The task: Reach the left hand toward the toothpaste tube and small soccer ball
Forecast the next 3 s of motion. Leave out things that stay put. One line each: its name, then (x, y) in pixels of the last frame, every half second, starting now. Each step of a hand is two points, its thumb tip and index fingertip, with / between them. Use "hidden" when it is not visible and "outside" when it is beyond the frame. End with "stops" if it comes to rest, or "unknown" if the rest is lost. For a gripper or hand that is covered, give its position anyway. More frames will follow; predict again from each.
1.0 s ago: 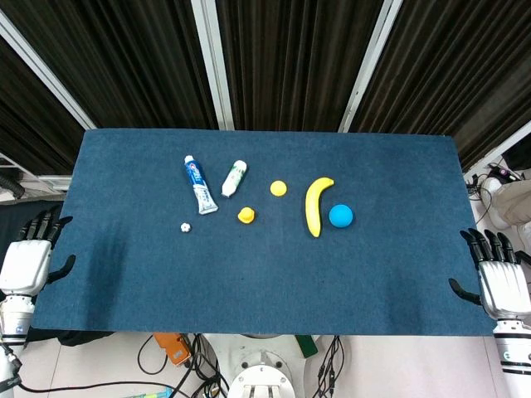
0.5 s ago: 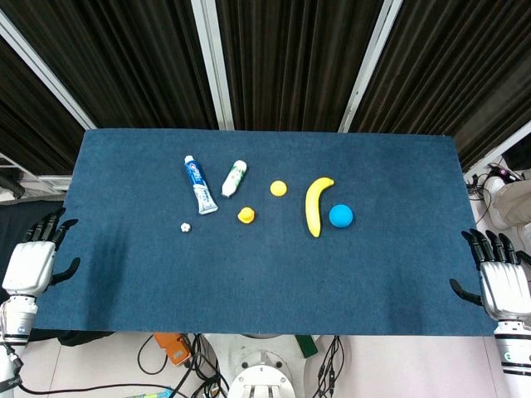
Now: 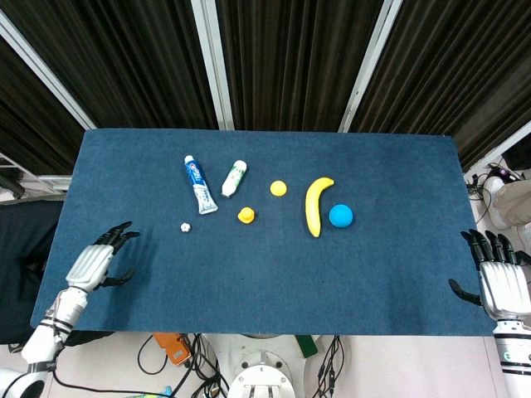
left robot hand: (134, 270)/(139, 234) (160, 254)/(167, 230) (177, 243)/(184, 224) (185, 237)/(191, 223) (185, 230)/(189, 221) (183, 229)/(186, 220) (182, 226)/(187, 216)

